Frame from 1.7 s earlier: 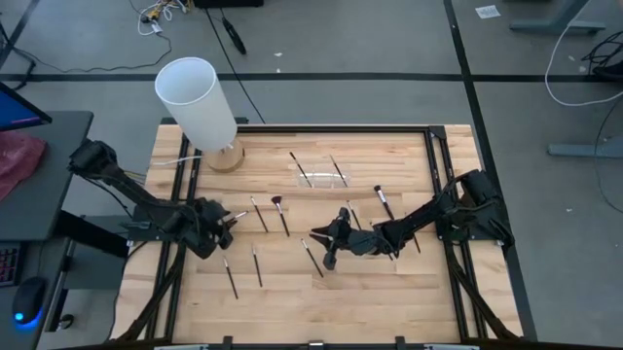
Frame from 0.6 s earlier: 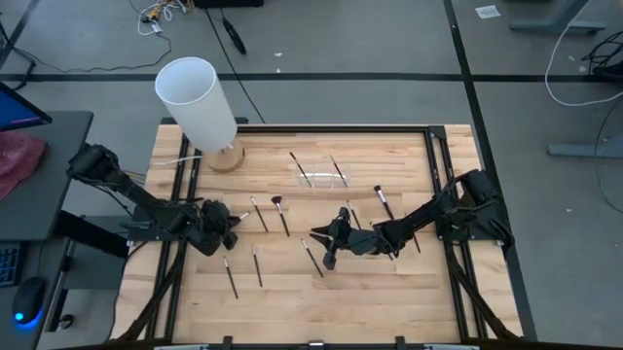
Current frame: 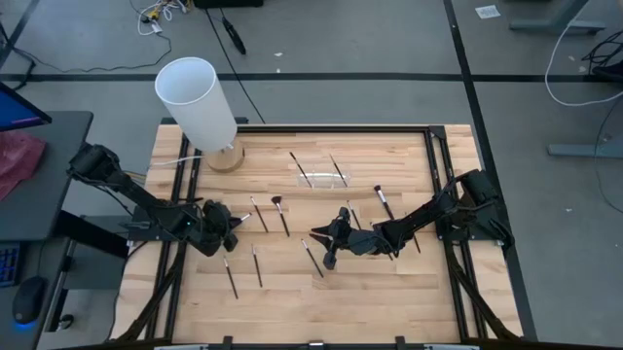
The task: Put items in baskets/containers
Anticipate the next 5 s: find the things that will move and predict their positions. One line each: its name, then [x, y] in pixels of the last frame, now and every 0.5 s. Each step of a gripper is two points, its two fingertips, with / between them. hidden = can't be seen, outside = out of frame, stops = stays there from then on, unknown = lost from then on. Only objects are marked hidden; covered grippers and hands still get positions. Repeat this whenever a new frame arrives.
thin black makeup brush: [232, 225] [232, 225] [232, 225] [232, 225] [232, 224] [235, 215] [244, 197] stops
robot's left gripper: [240, 222]/[241, 222] [240, 217]/[243, 223] [239, 218]/[243, 224] [240, 221]/[240, 221] [242, 221]/[242, 221] [246, 222]/[246, 222] [249, 220]/[249, 222] [231, 201]/[240, 210] [234, 194]/[243, 206] [234, 192]/[243, 202] [234, 199]/[241, 207]

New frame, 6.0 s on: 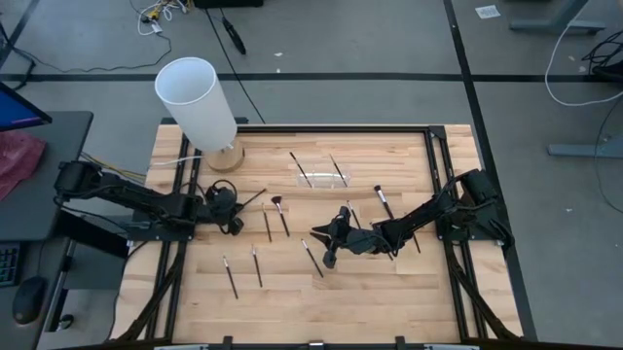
thin black makeup brush: [248, 202] [248, 202] [251, 208] [253, 211] [253, 212] [253, 212] [253, 212] [253, 211] [254, 210] [253, 213] [253, 217]
robot's left gripper: [239, 209]/[239, 210] [241, 208]/[242, 208] [243, 214]/[244, 214] [245, 213]/[246, 215] [243, 206]/[249, 215] [244, 208]/[250, 217] [246, 212]/[250, 219] [245, 214]/[247, 217] [246, 215]/[246, 216] [247, 218]/[247, 219] [249, 221]/[249, 221]

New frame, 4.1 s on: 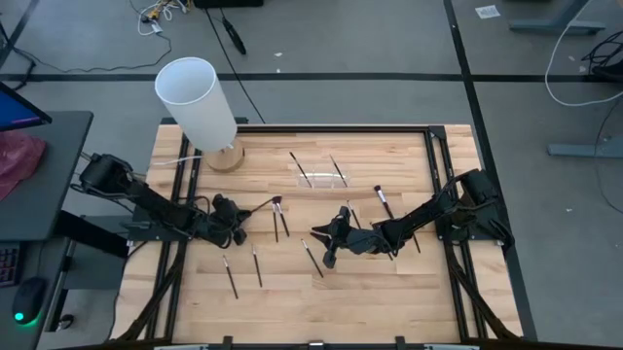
thin black makeup brush: [254, 210] [252, 214] [253, 218] [256, 221] [263, 221] [271, 221] [278, 221] [279, 220] [280, 220] [291, 224] [308, 233]
robot's left gripper: [246, 215]/[246, 216] [247, 219]/[248, 219] [250, 222]/[250, 223] [253, 223]/[253, 223] [263, 227]/[263, 228] [274, 226]/[274, 227] [276, 222]/[276, 222] [276, 221]/[276, 222] [276, 219]/[277, 220] [271, 202]/[272, 212] [271, 213]/[271, 225]
robot's right gripper: [310, 233]/[312, 229] [310, 233]/[312, 229] [310, 233]/[312, 229] [310, 233]/[312, 229] [301, 237]/[303, 228] [295, 230]/[295, 218] [282, 227]/[282, 216] [280, 221]/[280, 216] [279, 221]/[279, 220] [288, 223]/[288, 222] [309, 231]/[309, 231]

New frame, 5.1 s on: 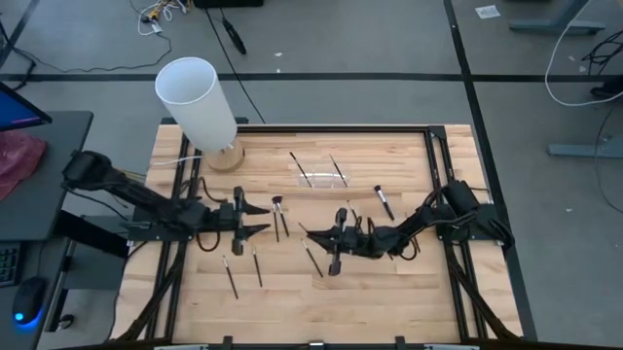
thin black makeup brush: [311, 235] [308, 242] [308, 243] [309, 243] [310, 241] [314, 224] [322, 187] [324, 165] stops
robot's left gripper: [271, 212]/[271, 225] [294, 225]/[294, 238] [301, 226]/[301, 240] [302, 232]/[302, 234] [302, 234]/[302, 234] [306, 224]/[306, 224] [323, 175]/[323, 175] [323, 159]/[323, 159] [324, 161]/[325, 162] [322, 158]/[323, 159] [320, 152]/[324, 158]
robot's right gripper: [308, 236]/[308, 235] [302, 239]/[303, 238] [303, 240]/[303, 239] [302, 239]/[303, 239] [302, 241]/[302, 239] [323, 241]/[329, 227] [336, 250]/[341, 237] stops

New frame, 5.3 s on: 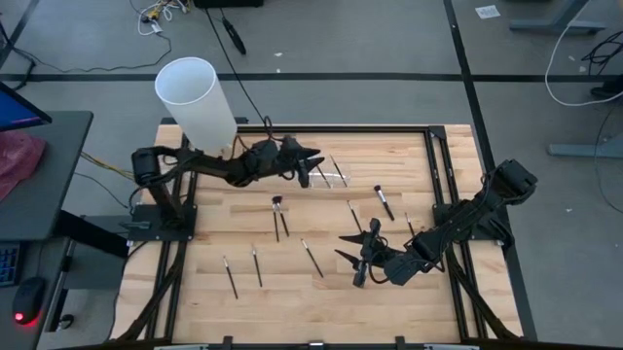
thin black makeup brush: [355, 218] [355, 218] [355, 218] [355, 218] [355, 218] [355, 218] [355, 218] [355, 218] [353, 216] [350, 215] [337, 217]
robot's left gripper: [321, 153]/[324, 159] [299, 169]/[302, 176] [269, 218]/[270, 223] [261, 231]/[262, 233] [266, 228]/[266, 229] [266, 227]/[267, 229] [266, 227]/[267, 229] [266, 227]/[267, 229] [266, 228]/[267, 229] [273, 228]/[273, 230] [298, 225]/[299, 234]
robot's right gripper: [335, 250]/[340, 238] [336, 250]/[340, 238] [332, 244]/[337, 233] [312, 251]/[316, 241] [307, 243]/[316, 230] [347, 220]/[358, 213] [344, 214]/[353, 208] [356, 212]/[357, 211] [352, 210]/[353, 210] [344, 208]/[344, 208] [330, 213]/[330, 213]

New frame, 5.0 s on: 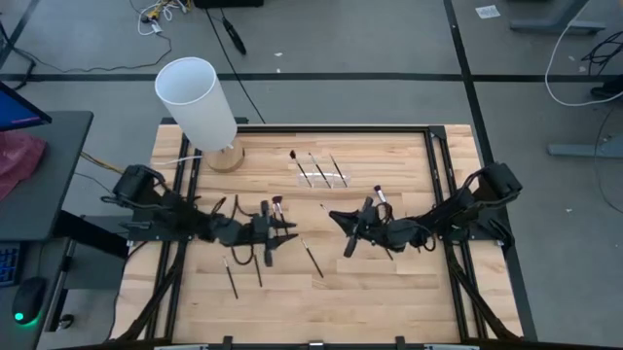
thin black makeup brush: [337, 217] [329, 227] [328, 229] [326, 231] [321, 217] [319, 215] [318, 216] [326, 201] [335, 183] [345, 165] [345, 169]
robot's left gripper: [298, 225]/[299, 234] [320, 211]/[320, 227] [320, 217]/[320, 223] [319, 224]/[319, 224] [323, 216]/[324, 217] [325, 213]/[325, 215] [325, 214]/[325, 216] [300, 200]/[301, 212] [293, 204]/[295, 216] [284, 202]/[287, 212] [284, 200]/[287, 211]
robot's right gripper: [330, 213]/[330, 213] [321, 222]/[321, 222] [321, 223]/[321, 223] [325, 227]/[326, 224] [340, 233]/[344, 221] [322, 225]/[327, 213] [315, 219]/[316, 218] [327, 209]/[327, 209] [333, 163]/[333, 163] [337, 157]/[337, 156] [338, 164]/[338, 163]

